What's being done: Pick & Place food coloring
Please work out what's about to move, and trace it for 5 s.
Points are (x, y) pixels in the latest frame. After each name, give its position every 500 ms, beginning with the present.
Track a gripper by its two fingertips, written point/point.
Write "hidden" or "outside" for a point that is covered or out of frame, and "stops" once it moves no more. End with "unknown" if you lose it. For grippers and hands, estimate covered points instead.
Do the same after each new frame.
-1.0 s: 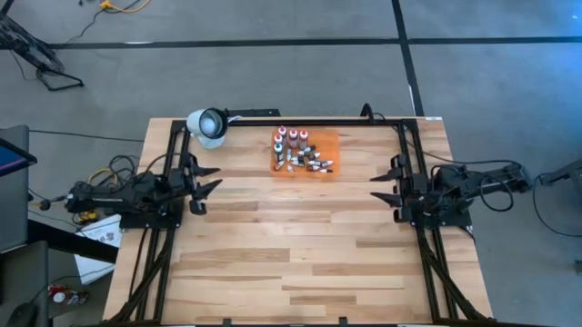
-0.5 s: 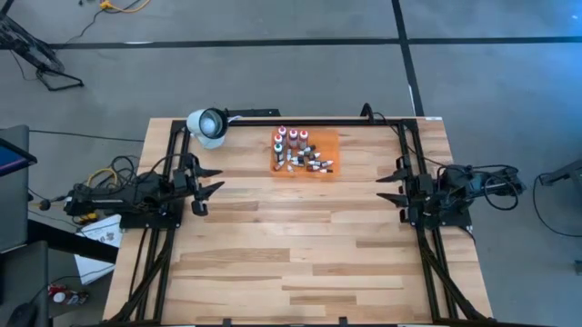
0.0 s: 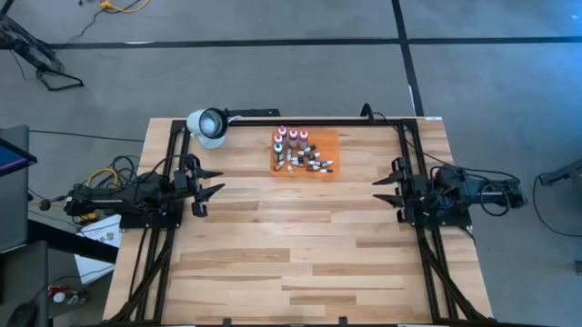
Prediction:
robot's right gripper: (374, 195)/(373, 185) (365, 189)/(365, 181) (363, 193)/(363, 185) (363, 192)/(363, 184) stops

